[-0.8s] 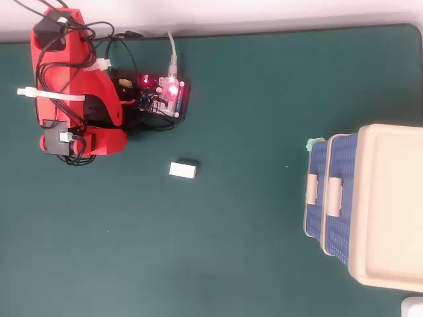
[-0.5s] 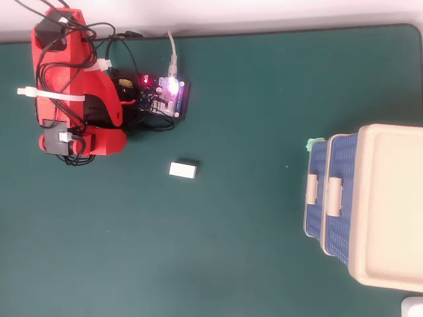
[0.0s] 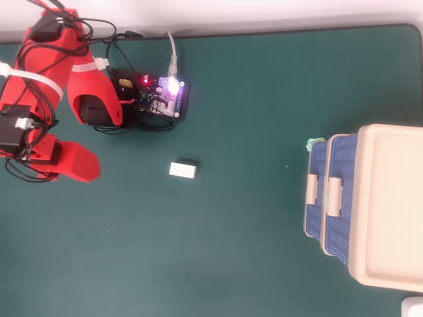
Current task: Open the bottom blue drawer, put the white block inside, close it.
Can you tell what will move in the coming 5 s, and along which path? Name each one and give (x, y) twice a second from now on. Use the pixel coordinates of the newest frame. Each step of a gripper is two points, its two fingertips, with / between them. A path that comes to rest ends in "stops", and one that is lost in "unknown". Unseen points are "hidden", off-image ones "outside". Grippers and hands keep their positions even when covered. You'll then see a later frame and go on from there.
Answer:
blue drawer with beige handle: (346, 194) (346, 194) (346, 194) (346, 194) (346, 194) (335, 193) (312, 191) (293, 191) stops
gripper: (119, 172)/(95, 172) (216, 169)/(223, 185) (269, 172)/(272, 181) (298, 184)/(301, 190) (313, 183)/(315, 186) (314, 184)/(316, 186) (259, 179)/(261, 181) (230, 176)/(231, 181) (177, 141)/(172, 162) (183, 148)/(170, 163) (190, 153)/(178, 167)

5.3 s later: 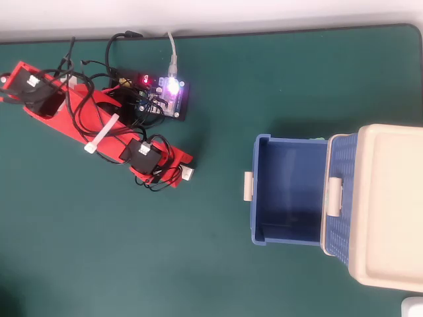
white block: (181, 170) (194, 185) (235, 204) (285, 198) (292, 187) (292, 187) hidden hidden hidden hidden hidden
blue drawer with beige handle: (291, 190) (291, 190) (291, 190) (291, 190) (291, 190) (302, 191) (330, 193) (346, 194) stops
gripper: (186, 157)/(178, 167) (183, 176)/(178, 181) (264, 181)/(269, 188) (268, 174)/(279, 187) (201, 160)/(211, 182) (226, 173)/(235, 193) (288, 175)/(300, 193) (259, 183)/(270, 205) (128, 198)/(103, 203) (134, 137)/(112, 133) (136, 134)/(115, 131)

